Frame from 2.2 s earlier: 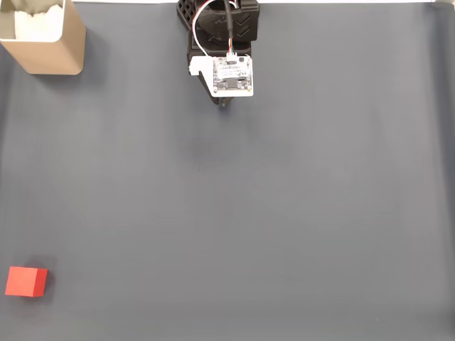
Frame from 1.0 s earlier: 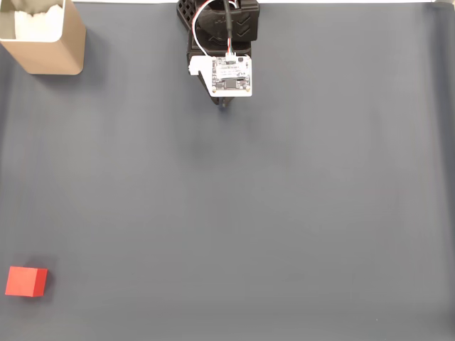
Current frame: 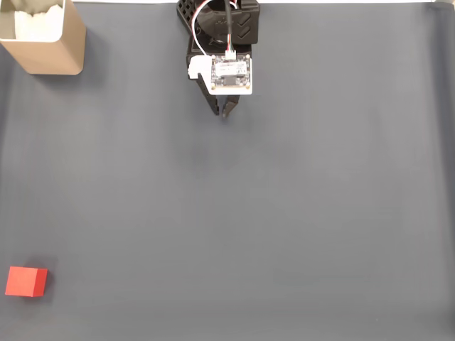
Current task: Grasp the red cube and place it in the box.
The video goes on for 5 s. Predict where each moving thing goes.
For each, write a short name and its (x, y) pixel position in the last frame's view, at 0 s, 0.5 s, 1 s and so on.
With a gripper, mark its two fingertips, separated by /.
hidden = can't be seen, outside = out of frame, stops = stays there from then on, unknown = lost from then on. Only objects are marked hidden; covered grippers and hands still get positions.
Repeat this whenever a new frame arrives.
black robot gripper: (218, 114)/(224, 117) (214, 121)/(222, 123) (182, 124)/(191, 127) (128, 129)/(137, 135) (72, 140)/(80, 149) (35, 161)/(43, 171) (10, 171)/(22, 187) (1, 187)/(30, 222) (4, 214)/(47, 248) (6, 234)/(58, 267) (7, 244)/(60, 276)

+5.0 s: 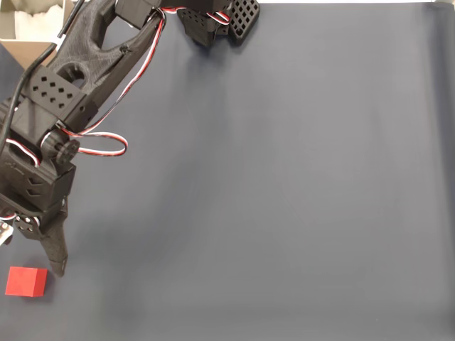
black robot gripper: (7, 244)/(60, 276) (8, 248)/(65, 281) (3, 253)/(61, 289) (2, 258)/(59, 296) (6, 263)/(63, 300) (9, 269)/(66, 304) (10, 269)/(67, 304) (11, 269)/(68, 304) (11, 270)/(70, 304) (14, 271)/(75, 306) (16, 272)/(78, 307)

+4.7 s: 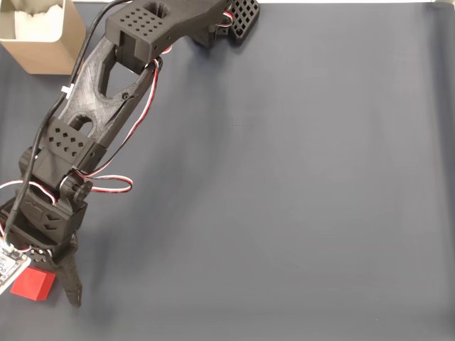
red cube: (33, 283) (34, 283) (34, 282) (31, 282) (28, 283) (29, 259) (10, 203) (0, 140) (0, 78) (0, 31) (0, 5)
black robot gripper: (16, 272)/(77, 307) (17, 272)/(78, 308) (18, 272)/(68, 305) (17, 272)/(58, 298) (17, 271)/(48, 291) (16, 248)/(51, 268) (5, 193)/(25, 214) (0, 132)/(9, 153) (0, 72)/(4, 92) (0, 25)/(2, 44) (0, 3)/(2, 17)

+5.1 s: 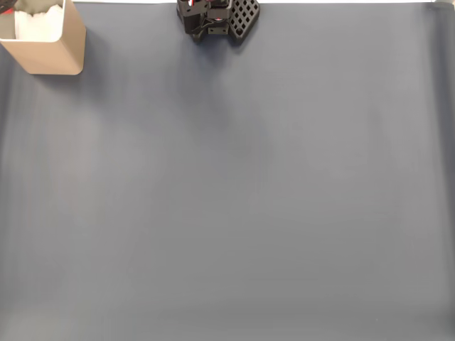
red cube: (0, 1) (6, 2) (12, 4) (18, 6) (24, 9) (23, 9) (37, 20) (42, 31) stops
black robot gripper: (0, 0)/(2, 12) (1, 0)/(8, 15) (2, 0)/(14, 18) (5, 0)/(20, 21) (10, 0)/(25, 24) (10, 0)/(24, 23) (10, 0)/(29, 33) (10, 0)/(38, 53) (10, 0)/(35, 51) (8, 0)/(30, 46) outside

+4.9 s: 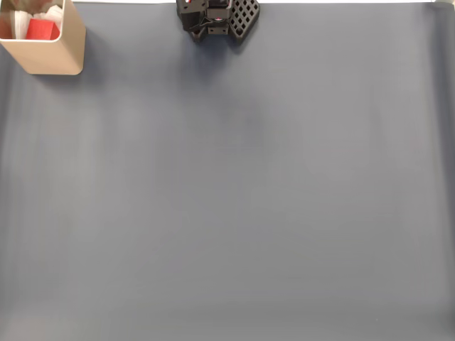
black robot gripper: outside outside (59, 101)/(66, 110) (158, 160)/(169, 165) (204, 157)/(213, 160) (220, 147)/(229, 148) (213, 143)/(222, 144) (218, 128)/(225, 130) (215, 109)/(222, 111) (215, 103)/(222, 105) (215, 104)/(222, 106)

